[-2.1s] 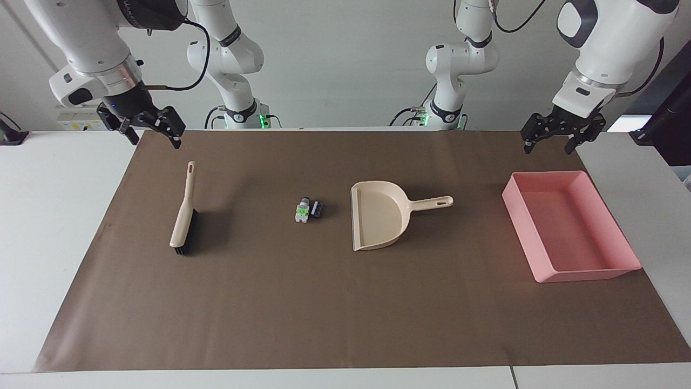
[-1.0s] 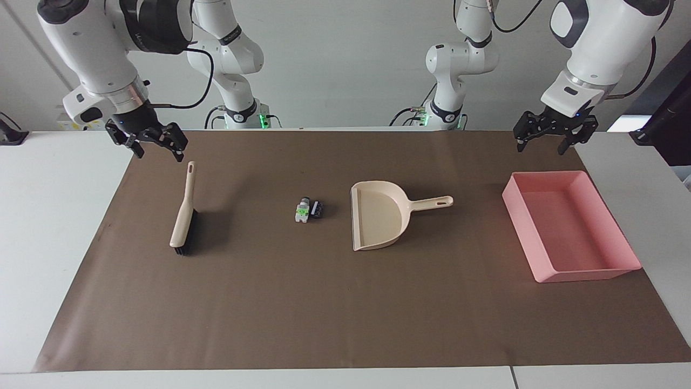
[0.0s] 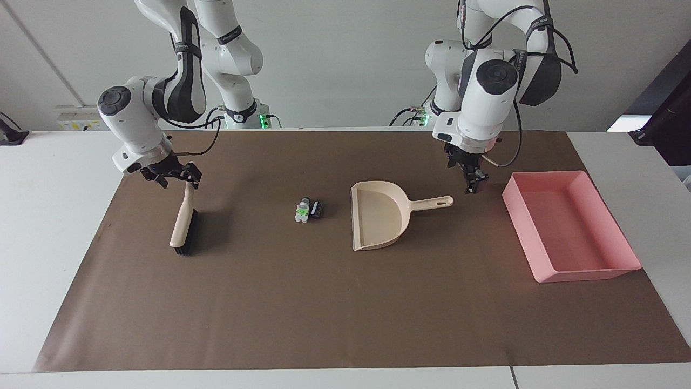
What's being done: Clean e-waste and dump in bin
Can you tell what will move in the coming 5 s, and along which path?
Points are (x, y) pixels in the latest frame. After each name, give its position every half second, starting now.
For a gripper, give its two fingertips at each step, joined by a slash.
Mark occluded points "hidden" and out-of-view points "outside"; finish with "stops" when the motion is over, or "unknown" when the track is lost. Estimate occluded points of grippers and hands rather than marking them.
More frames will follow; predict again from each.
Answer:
beige hand brush: (186, 214) (186, 214) (186, 214) (185, 213) (192, 210) (234, 199) (278, 189) (293, 192) (315, 193) (339, 192) (333, 188)
beige dustpan: (385, 214) (385, 214) (385, 214) (385, 214) (385, 215) (386, 211) (367, 213) stops
grey and green electrical switch: (302, 211) (302, 211) (302, 211) (302, 211) (302, 211) (302, 211) (302, 211) (307, 210) (326, 208) (350, 209) (356, 214)
small black electronic component: (316, 209) (316, 209) (316, 209) (316, 209) (316, 209) (316, 209) (316, 209) (319, 209) (341, 210) (368, 212) (378, 217)
robot's left gripper: (453, 167)/(470, 191) (424, 182)/(435, 204) (415, 195)/(425, 216) (411, 196)/(420, 213) (415, 199)/(419, 207) (414, 194)/(418, 203) (397, 199)/(399, 208) (396, 199)/(398, 208) (394, 197)/(395, 206) (394, 198)/(396, 206) (397, 205)/(398, 214)
robot's right gripper: (167, 186)/(195, 187) (173, 187)/(201, 186) (179, 188)/(200, 187) (188, 189)/(195, 188) (191, 182)/(199, 182) (236, 165)/(244, 165) (281, 158)/(288, 158) (289, 164)/(296, 165) (315, 167)/(322, 167) (344, 163)/(352, 163) (337, 156)/(345, 156)

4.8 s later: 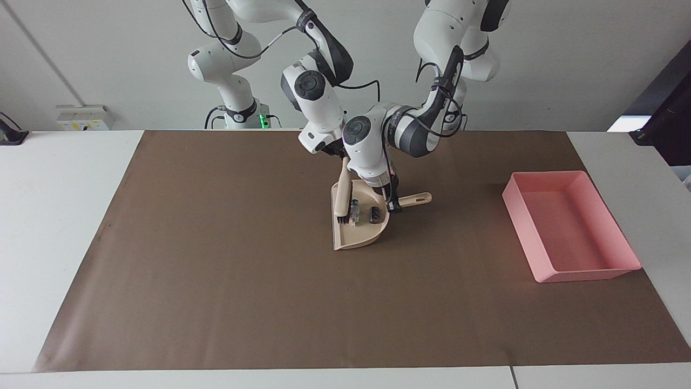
beige hand brush: (343, 191) (313, 185) (247, 189) (203, 201) (191, 211) stops
beige dustpan: (365, 213) (371, 215) (396, 216) (451, 216) (522, 205) (578, 191) (598, 193) (603, 201) (607, 208) (618, 207) (612, 203)
grey and green electrical switch: (355, 212) (360, 215) (384, 216) (441, 216) (517, 205) (579, 192) (597, 194) (591, 203) (549, 227) hidden hidden
small black electronic component: (375, 215) (384, 219) (411, 221) (465, 222) (535, 213) (591, 200) (612, 199) (604, 205) (567, 217) hidden hidden
robot's left gripper: (396, 203)/(397, 211) (402, 208)/(404, 217) (431, 208)/(433, 218) (489, 210)/(494, 220) (565, 198)/(572, 207) (614, 184)/(621, 193) (644, 180)/(651, 189) (656, 184)/(662, 194) (654, 184)/(660, 195) (670, 180)/(677, 190) (662, 176)/(670, 186)
robot's right gripper: (344, 159)/(352, 159) (317, 152)/(325, 153) (252, 154)/(260, 155) (208, 172)/(216, 172) (193, 185)/(200, 185) (187, 186)/(195, 186) (184, 187)/(195, 186) (178, 185)/(198, 185) (156, 178)/(188, 179) (128, 156)/(166, 158) (117, 149)/(155, 154)

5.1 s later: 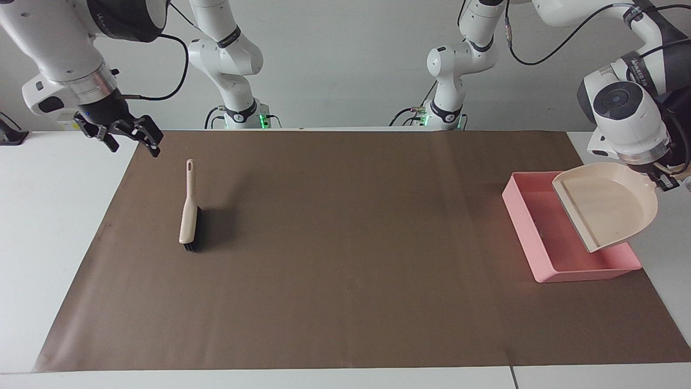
beige dustpan: (611, 203) (552, 199) (473, 202) (409, 210) (389, 215) stops
robot's left gripper: (658, 176)/(666, 186) (601, 180)/(608, 190) (510, 194)/(512, 204) (439, 204)/(441, 213) (421, 207)/(422, 217) (442, 190)/(455, 210) (480, 183)/(510, 196) (525, 177)/(560, 181) (535, 159)/(571, 160) (532, 149)/(567, 150) (530, 150)/(565, 150)
robot's right gripper: (117, 149)/(155, 154) (129, 145)/(167, 151) (126, 144)/(164, 149) (126, 144)/(165, 148) (136, 143)/(175, 147) stops

